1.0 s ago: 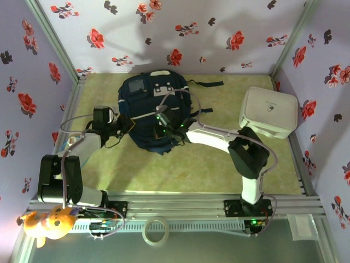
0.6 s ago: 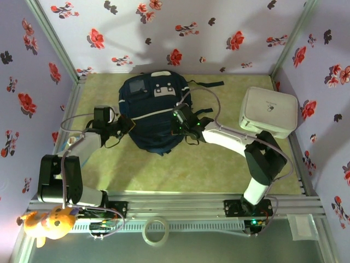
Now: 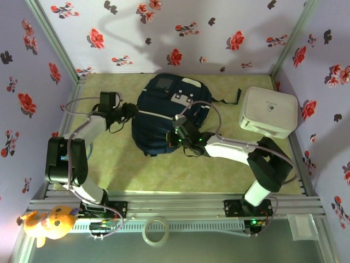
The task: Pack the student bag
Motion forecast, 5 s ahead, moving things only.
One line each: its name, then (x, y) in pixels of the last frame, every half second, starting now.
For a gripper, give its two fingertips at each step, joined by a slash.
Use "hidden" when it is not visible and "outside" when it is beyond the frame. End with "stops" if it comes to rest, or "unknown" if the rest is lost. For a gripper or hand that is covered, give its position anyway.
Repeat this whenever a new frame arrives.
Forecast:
left gripper: (137, 110)/(137, 113) (135, 109)/(136, 112) (138, 111)/(135, 124) (140, 115)/(137, 125) (142, 117)/(140, 124) (145, 117)/(142, 125) (132, 120)/(136, 124) (109, 125)/(125, 122) (87, 130)/(114, 120) (84, 129)/(114, 124) (87, 126)/(117, 124)
right gripper: (169, 145)/(168, 134) (160, 139)/(159, 129) (158, 137)/(157, 128) (160, 140)/(159, 130) (171, 141)/(170, 132) (180, 134)/(180, 127) (195, 130)/(201, 127) (216, 130)/(234, 131) (237, 130)/(266, 136) (241, 127)/(272, 134) (238, 124)/(269, 130)

